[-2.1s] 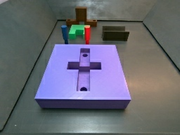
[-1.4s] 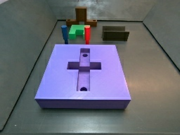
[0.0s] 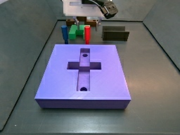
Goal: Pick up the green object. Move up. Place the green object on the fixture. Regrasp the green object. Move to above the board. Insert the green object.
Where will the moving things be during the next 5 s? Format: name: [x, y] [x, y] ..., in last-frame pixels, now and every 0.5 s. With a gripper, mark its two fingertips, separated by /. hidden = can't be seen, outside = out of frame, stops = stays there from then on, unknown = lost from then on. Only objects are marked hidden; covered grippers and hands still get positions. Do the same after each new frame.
green U-shaped block: [80, 31] [80, 31] [80, 31] [80, 31] [80, 30] [80, 29] [80, 28] [83, 24] [86, 20] [92, 17] [98, 11]
gripper: [96, 30]/[79, 30] [95, 34]/[79, 34] [94, 36]/[78, 36] [90, 37]/[82, 36] [90, 36]/[83, 35] [91, 35]/[84, 35] [90, 34]/[83, 34] [90, 25]/[83, 25] [95, 23]/[88, 23] [104, 19]/[95, 19] [112, 9]/[103, 9]

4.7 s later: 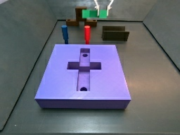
green U-shaped block: [94, 14] [101, 9] [108, 14] [114, 19] [115, 25] [117, 26] [117, 27] stops
gripper: [107, 16]/[98, 16] [114, 9]/[105, 8] [118, 9]/[109, 9] [127, 17]/[118, 18] [127, 24]/[119, 25] [129, 24]/[121, 25] [129, 26]/[121, 26] [135, 25]/[117, 26] [140, 15]/[120, 16] [144, 11]/[123, 11] [144, 9]/[124, 10]

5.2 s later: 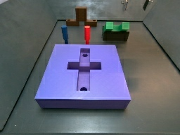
gripper: [144, 9]/[124, 9] [142, 6]/[123, 8] [142, 4]/[122, 6] [142, 6]/[123, 9] [143, 7]/[123, 10] [142, 8]/[123, 11] [142, 8]/[123, 11] [143, 9]/[123, 10] [142, 13]/[123, 13] [141, 18]/[121, 18] [138, 22]/[119, 22]

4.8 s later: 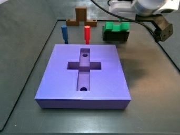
gripper: [139, 21]/[120, 20] [137, 25]/[118, 25] [135, 28]/[118, 28] [135, 29]/[117, 27] [133, 29]/[116, 28] [132, 28]/[115, 27] [132, 28]/[115, 27] [127, 28]/[119, 27] [127, 26]/[119, 26] [127, 26]/[119, 25] [132, 8]/[124, 7]

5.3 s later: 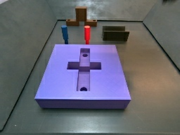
green U-shaped block: hidden hidden hidden hidden hidden [78, 0] [85, 10] [90, 24] [88, 38] [86, 52] [86, 53]
gripper: outside outside outside outside outside outside outside [112, 26]/[96, 26] [109, 38]/[94, 38] [106, 48]/[93, 48] [106, 49]/[92, 49]

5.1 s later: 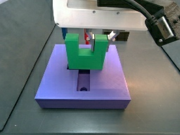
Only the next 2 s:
green U-shaped block: [86, 54] [84, 54] [84, 55] [85, 58] [85, 61]
gripper: [106, 49]/[92, 49] [105, 50]/[91, 49] [103, 51]/[90, 50] [104, 52]/[91, 51] [103, 60]/[91, 59]

